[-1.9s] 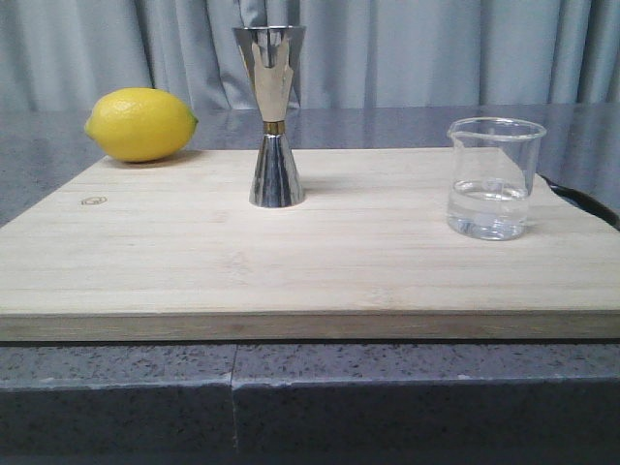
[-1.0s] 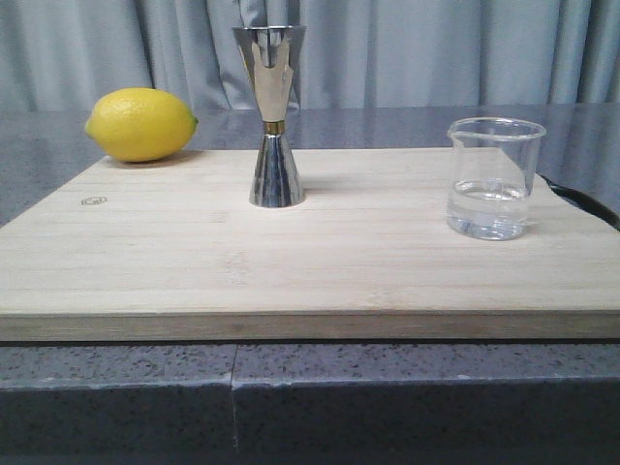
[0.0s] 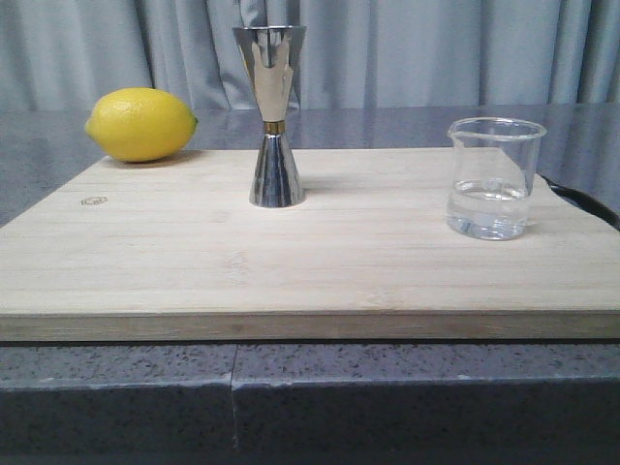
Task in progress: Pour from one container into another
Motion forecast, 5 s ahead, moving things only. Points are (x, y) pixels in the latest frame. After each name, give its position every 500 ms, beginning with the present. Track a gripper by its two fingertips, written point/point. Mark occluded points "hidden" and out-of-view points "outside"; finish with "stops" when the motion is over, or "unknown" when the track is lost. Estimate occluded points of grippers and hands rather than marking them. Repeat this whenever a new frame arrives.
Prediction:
robot's left gripper: outside outside outside outside outside outside outside outside outside (113, 32)/(171, 35) (176, 51)/(234, 66)

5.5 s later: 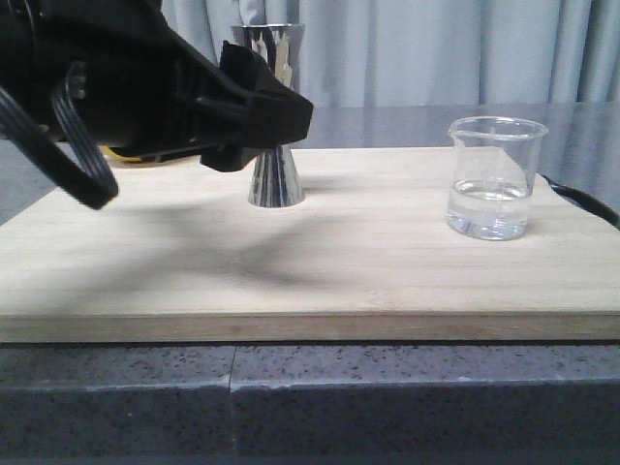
steel double-cone jigger: (273, 116) (273, 116) (273, 116) (283, 117) (288, 110) (296, 30) (299, 12) (300, 13) (301, 18) (301, 18) (301, 23)
robot's left gripper: (247, 100)/(305, 112) (243, 108)/(297, 108) (290, 127)/(342, 127) (303, 124)/(330, 125) (309, 124)/(324, 124) (325, 12)/(342, 10) (323, 3)/(340, 0) (324, 3)/(341, 1) (326, 10)/(342, 8) (326, 10)/(343, 9) (326, 16)/(342, 14)
robot's right gripper: outside outside outside outside outside outside (573, 193)/outside (457, 205)/(523, 180) (429, 208)/(493, 182) (413, 205)/(476, 179) (423, 188)/(468, 171)

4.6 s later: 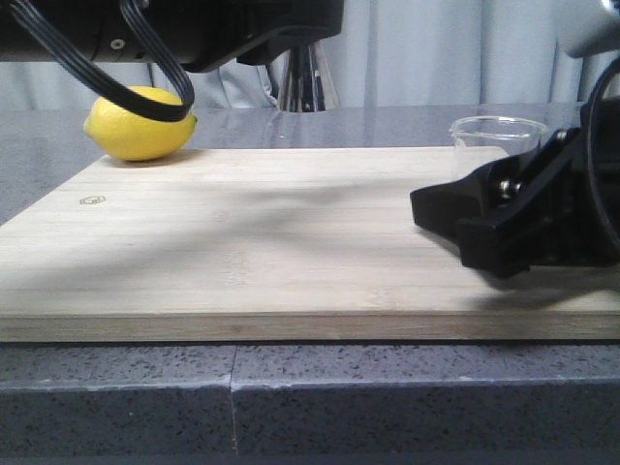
steel double-cone jigger: (301, 18) (300, 24) (300, 26) (301, 32) (300, 41) (301, 47) (305, 52) stops
small clear glass beaker: (492, 178) (488, 179) (498, 142) (484, 84) (446, 14) hidden hidden hidden hidden hidden hidden
robot's left gripper: (326, 10)/(343, 9) (325, 19)/(342, 18) (325, 20)/(342, 18) (329, 24)/(345, 24) (329, 37)/(345, 37) (332, 44)/(348, 45) (338, 48)/(354, 49) stops
robot's right gripper: (415, 196)/(473, 173) (423, 188)/(468, 171) (429, 159)/(475, 142) (417, 70)/(465, 52) outside outside outside outside outside outside outside

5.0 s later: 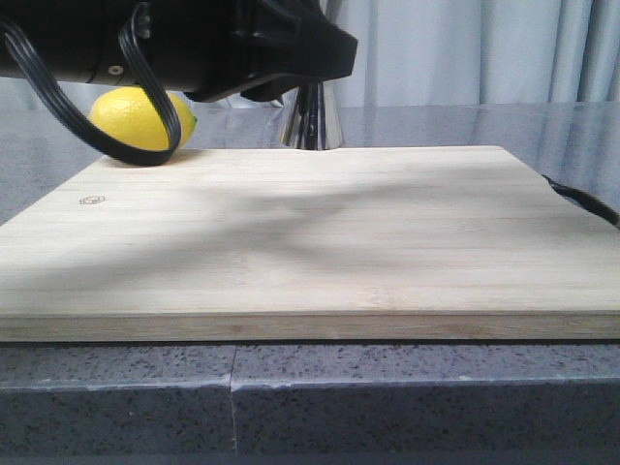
robot's right gripper: outside outside outside outside outside outside outside outside outside outside (503, 10)/(543, 1)

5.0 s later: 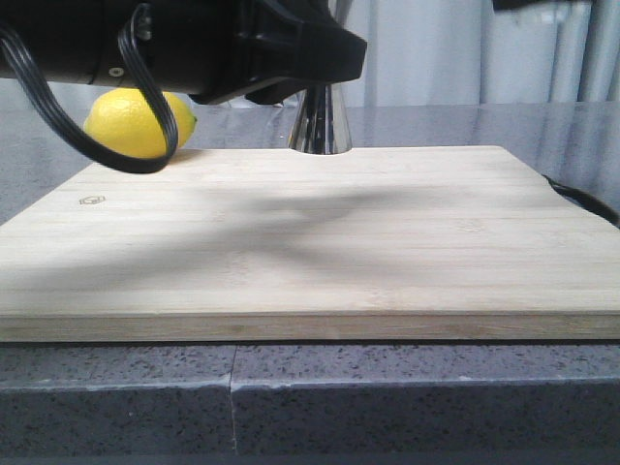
steel double-cone jigger: (317, 58) (317, 57) (317, 57) (317, 57) (317, 57) (317, 57) (305, 52) (272, 37) (254, 49) (246, 89) (247, 118)
small clear glass beaker: (540, 0) (496, 87) (463, 121) (459, 133) (457, 136) stops
robot's left gripper: (350, 52)/(366, 53) (350, 51)/(366, 52) (350, 51)/(366, 52) (350, 51)/(366, 52) (350, 51)/(366, 52) (350, 51)/(366, 52) (350, 51)/(366, 52) (306, 40)/(321, 40) (282, 50)/(295, 51) (269, 97)/(282, 99) (271, 126)/(284, 128)
robot's right gripper: outside (443, 113)/(474, 102) (419, 151)/(448, 137) (417, 150)/(446, 140) (417, 151)/(446, 140) (405, 138)/(443, 126) (404, 107)/(456, 99) outside outside stops

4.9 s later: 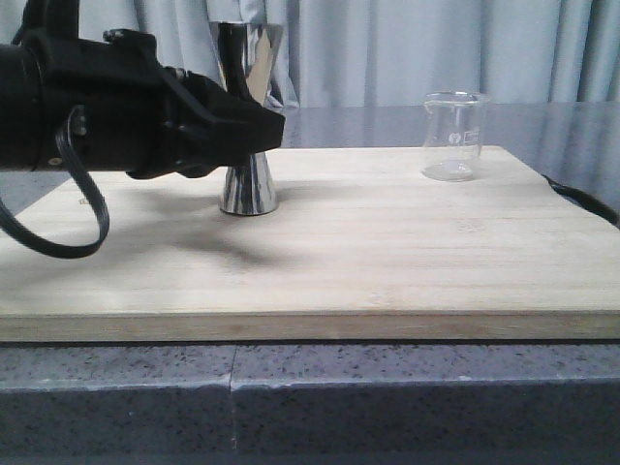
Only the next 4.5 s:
robot's left gripper: (271, 124)/(283, 126) (272, 126)/(285, 128) (275, 126)/(288, 129) (275, 126)/(289, 129) (273, 119)/(295, 124) (265, 106)/(309, 113) (263, 90)/(313, 94) (250, 46)/(302, 46) (241, 5)/outside outside

